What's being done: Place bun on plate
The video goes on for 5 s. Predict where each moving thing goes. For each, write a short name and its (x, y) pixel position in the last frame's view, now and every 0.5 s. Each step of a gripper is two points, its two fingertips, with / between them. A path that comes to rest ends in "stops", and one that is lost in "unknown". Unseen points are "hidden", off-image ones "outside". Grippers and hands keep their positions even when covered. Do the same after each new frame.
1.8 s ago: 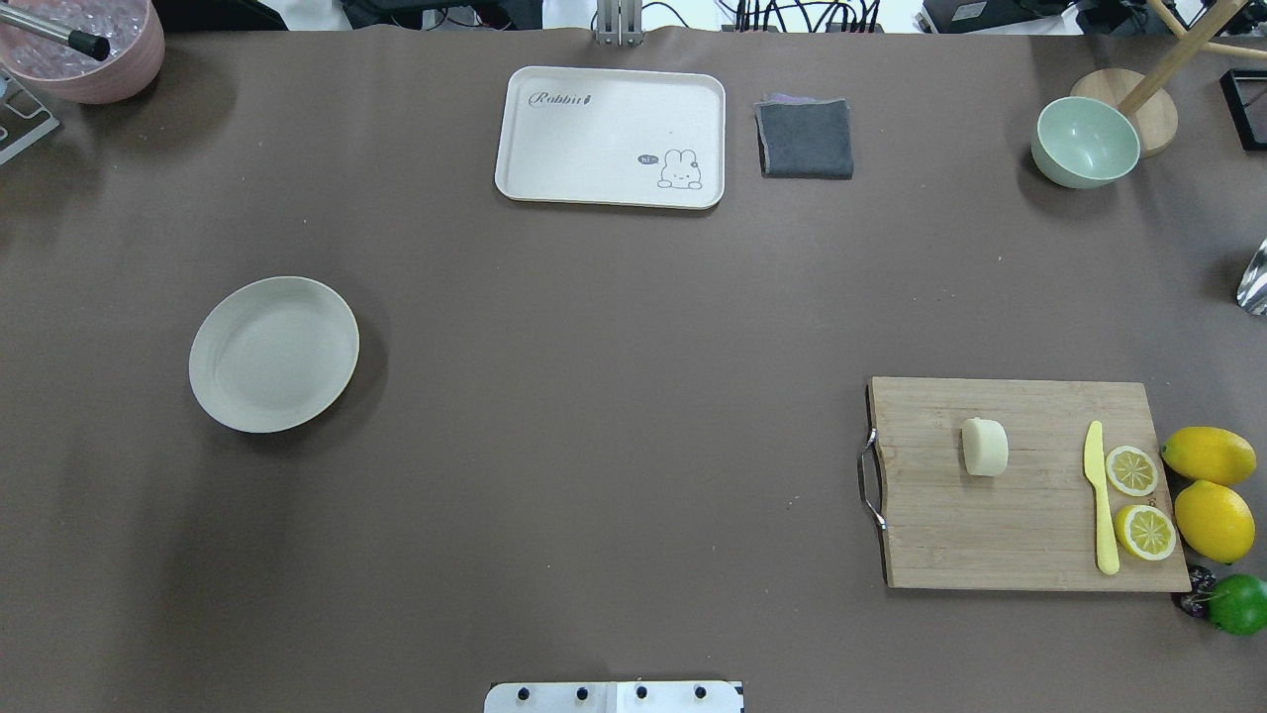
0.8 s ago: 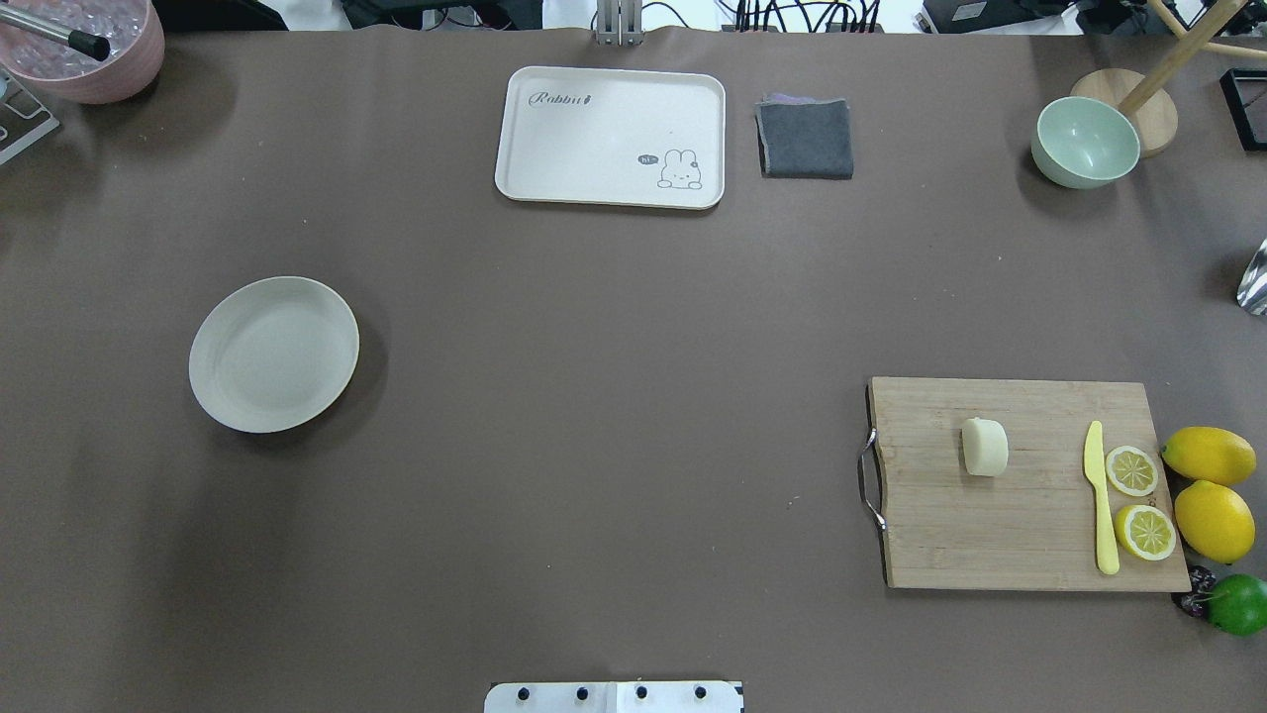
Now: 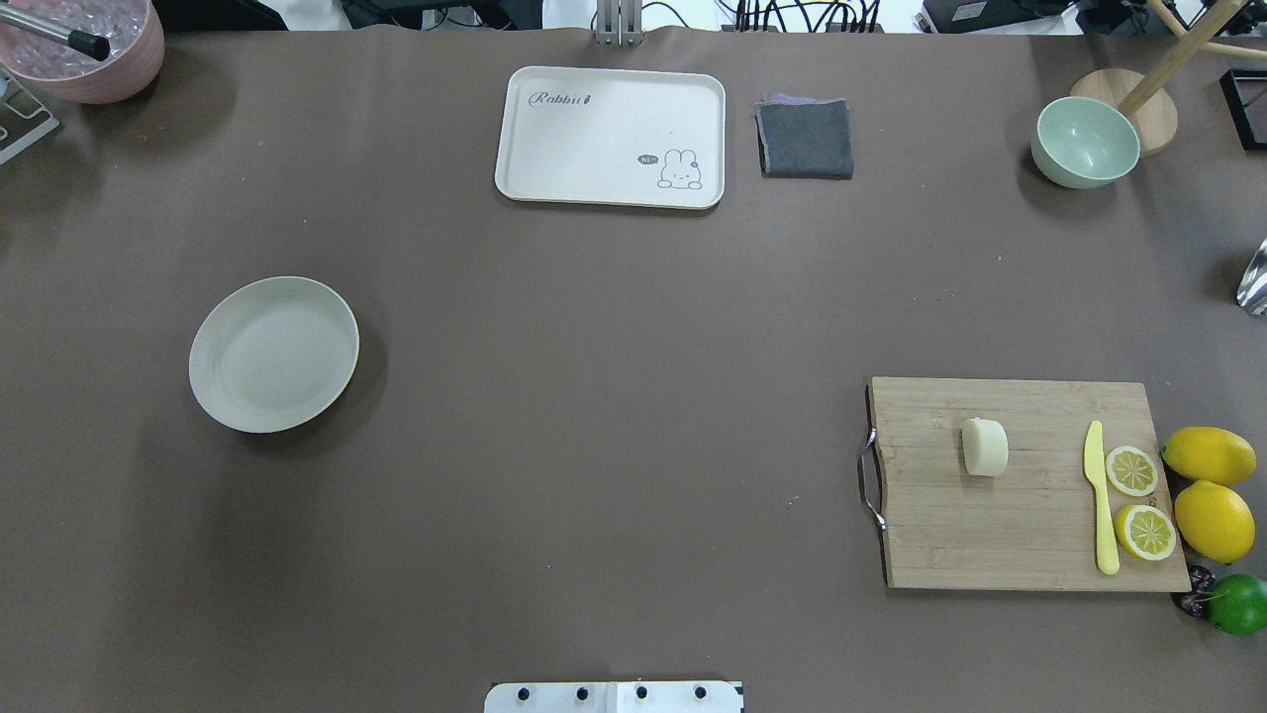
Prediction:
round cream plate: (273, 355) (273, 355) (273, 355) (273, 355) (273, 355) (278, 355) (305, 344) (423, 354) (569, 397) (630, 410) (637, 410)
robot's left gripper: outside (35, 297)/(102, 309) (138, 296)/(196, 307) (180, 321)/(224, 329) (185, 333)/(221, 338) (193, 341)/(215, 344) (220, 334)/(222, 334) (322, 337)/(324, 337) (479, 394)/(481, 393) (547, 408)/(549, 408) (554, 408)/(556, 408)
robot's right gripper: outside outside outside outside outside outside outside (1218, 307)/outside (1078, 326)/(1153, 329) (987, 377)/(1062, 382) (957, 425)/(1032, 427)

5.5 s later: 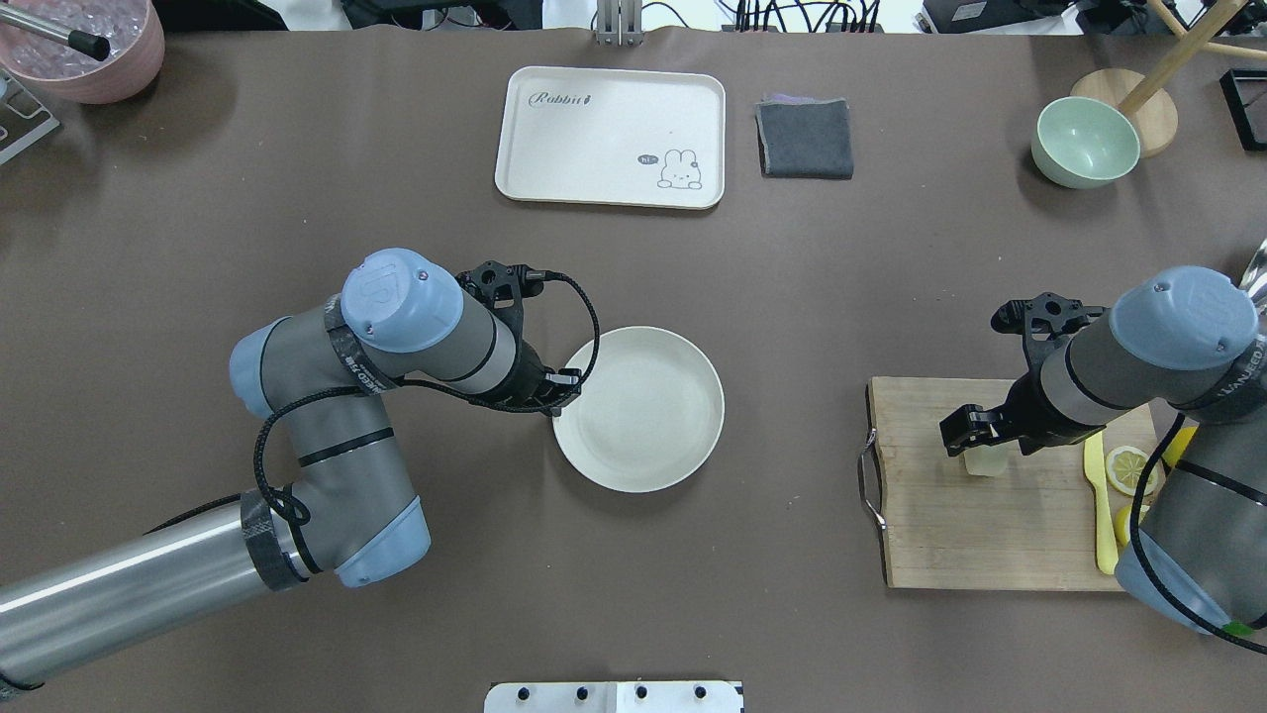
white steamed bun: (984, 446) (979, 444) (933, 424) (792, 394) (677, 399) (657, 408) (648, 417) stops
robot's left gripper: (552, 408)/(554, 408) (545, 403)/(569, 401) (490, 389)/(559, 384) (332, 354)/(402, 350) (205, 331)/(276, 335) (194, 328)/(265, 333) (191, 326)/(262, 331) (184, 326)/(255, 332) (71, 313)/(144, 328) outside outside
robot's right gripper: (952, 446)/(1019, 445) (958, 447)/(999, 446) (939, 425)/(952, 425) (780, 388)/(795, 387) (667, 397)/(682, 396) (650, 406)/(665, 404) (640, 417)/(660, 415) (620, 410)/(686, 405) (769, 335)/(845, 325) (1106, 287)/(1176, 262) outside

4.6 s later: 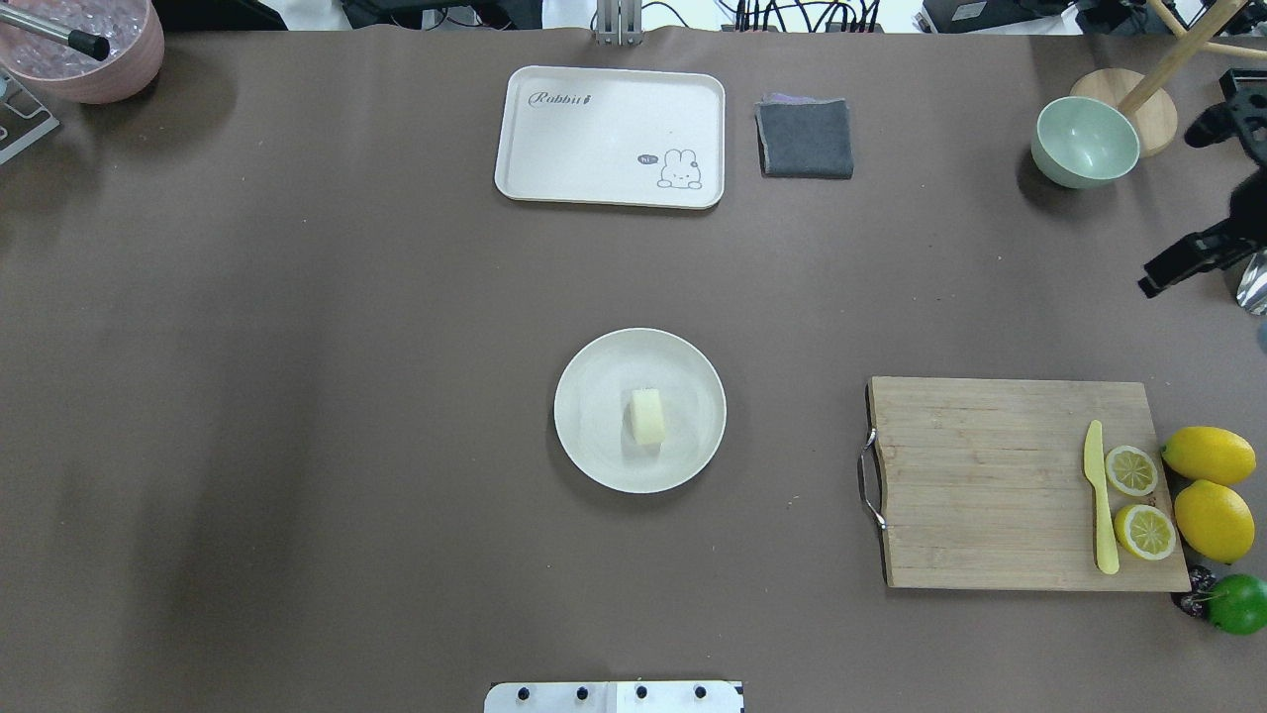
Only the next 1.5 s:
robot's right gripper: (1143, 289)/(1213, 262) outside outside outside

